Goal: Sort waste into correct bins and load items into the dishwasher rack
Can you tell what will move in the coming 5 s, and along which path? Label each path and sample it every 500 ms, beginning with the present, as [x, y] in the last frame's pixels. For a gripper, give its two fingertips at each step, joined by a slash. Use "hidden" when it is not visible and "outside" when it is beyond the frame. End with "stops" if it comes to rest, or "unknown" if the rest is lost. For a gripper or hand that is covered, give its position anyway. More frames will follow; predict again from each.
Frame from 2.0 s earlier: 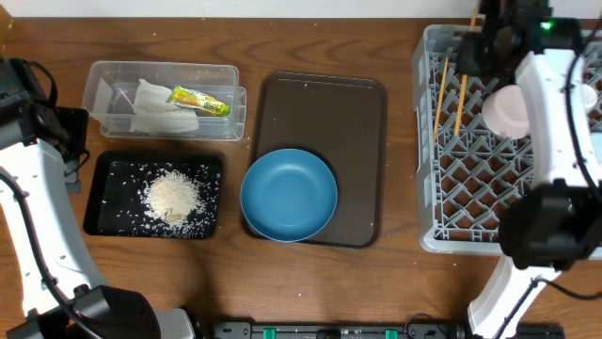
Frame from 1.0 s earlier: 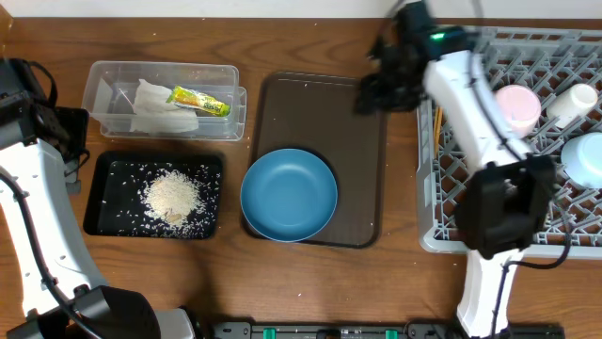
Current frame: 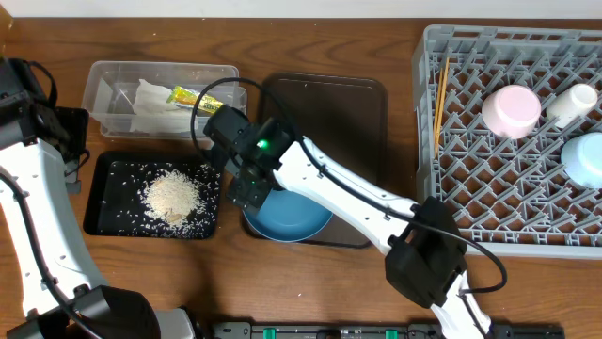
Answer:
dark blue plate: [289, 195] [289, 195] [289, 195] [287, 186] [308, 147] [411, 97] [478, 94] [474, 117] [455, 144] [453, 150] [454, 149]
robot's right gripper: [243, 203]/[262, 172] [255, 235]/[268, 209] [264, 241]/[272, 220] [271, 230]/[271, 229] [275, 194]/[275, 194] [377, 116]/[377, 116] [453, 103]/[453, 103] [462, 117]/[462, 117] [455, 136]/[455, 136] [451, 146]/[451, 146] [454, 143]/[454, 143]

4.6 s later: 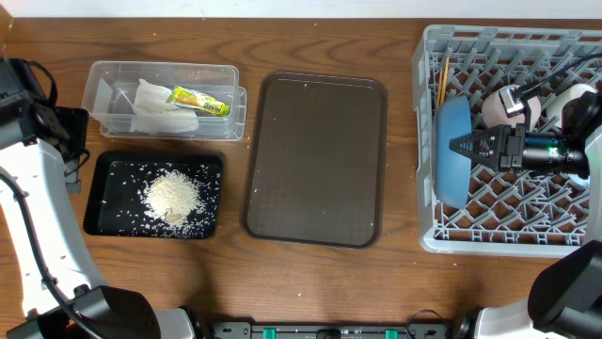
dark blue plate: [452, 152] [454, 148] [456, 144] [460, 142] [468, 151] [477, 160] [483, 167] stops
robot's right gripper: [451, 146]/[451, 146] [454, 142]/[454, 142] [456, 136]/[456, 136] [460, 141]/[463, 144] [502, 136]/[522, 150] [525, 130]/[565, 160] [539, 121]/[539, 121] [521, 124]/[521, 124] [512, 125]/[512, 125] [515, 81]/[552, 104] [503, 140]/[551, 168]

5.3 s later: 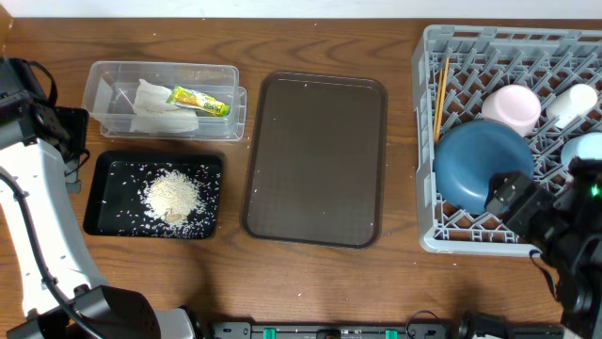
robot's left gripper: [65, 176]/[72, 129] [65, 176]/[73, 129] [65, 176]/[72, 129] [65, 176]/[73, 129] [65, 176]/[73, 129] [65, 176]/[72, 129] [65, 176]/[73, 129] [81, 201]/[92, 157] [120, 198]/[142, 160] [145, 223]/[172, 195] [156, 208]/[189, 190]
robot's right gripper: [493, 179]/[539, 211] [486, 198]/[533, 230] [460, 188]/[507, 203] [441, 190]/[488, 189] [441, 193]/[493, 191] stops

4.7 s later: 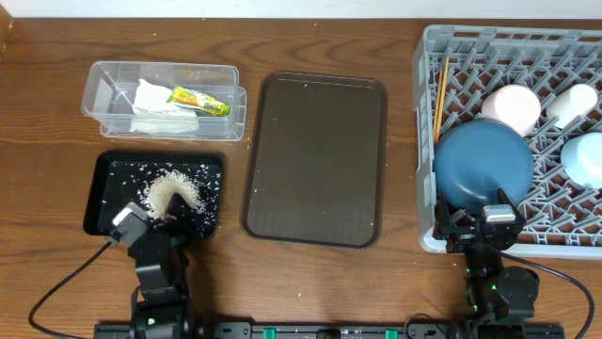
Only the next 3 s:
robot's left gripper: [150, 219]/[178, 194] [152, 202]/[187, 186] [157, 197]/[198, 187] [159, 195]/[203, 188] [166, 194]/[210, 189] stops

